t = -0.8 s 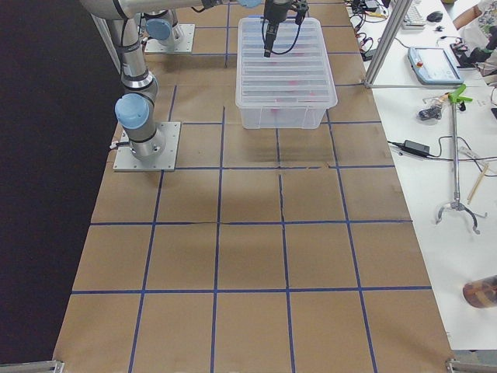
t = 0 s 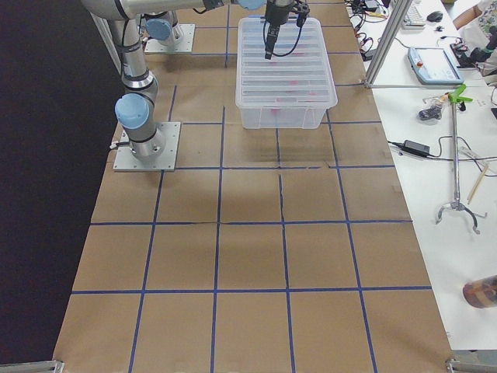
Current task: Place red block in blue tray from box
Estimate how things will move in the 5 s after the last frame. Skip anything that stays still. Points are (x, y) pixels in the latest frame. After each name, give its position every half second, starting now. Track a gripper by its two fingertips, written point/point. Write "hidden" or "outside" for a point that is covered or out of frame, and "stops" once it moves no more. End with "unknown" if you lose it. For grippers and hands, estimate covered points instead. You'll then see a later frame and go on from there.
clear ribbed plastic lid: (283, 61) (283, 61) (283, 61) (283, 61) (283, 61) (283, 62) (283, 62) (284, 71) (285, 80) (286, 92) (285, 98)
black robot gripper: (268, 59)/(269, 54) (270, 67)/(271, 61) (273, 75)/(273, 69) (274, 96)/(275, 90) (275, 112)/(276, 105) (276, 118)/(277, 111) (277, 124)/(279, 117) (280, 136)/(282, 129) (282, 149)/(283, 142) (281, 165)/(283, 158) (279, 171)/(280, 164)

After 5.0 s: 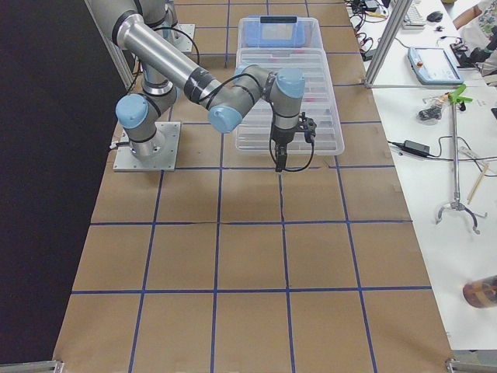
black robot gripper: (279, 171)/(280, 164) (279, 167)/(280, 160) (275, 140)/(276, 133) (270, 100)/(271, 94) (265, 60)/(266, 54) (265, 60)/(266, 54) (265, 59)/(266, 54) (266, 59)/(266, 54) (267, 85)/(268, 79) (269, 111)/(270, 104) (269, 128)/(271, 121)

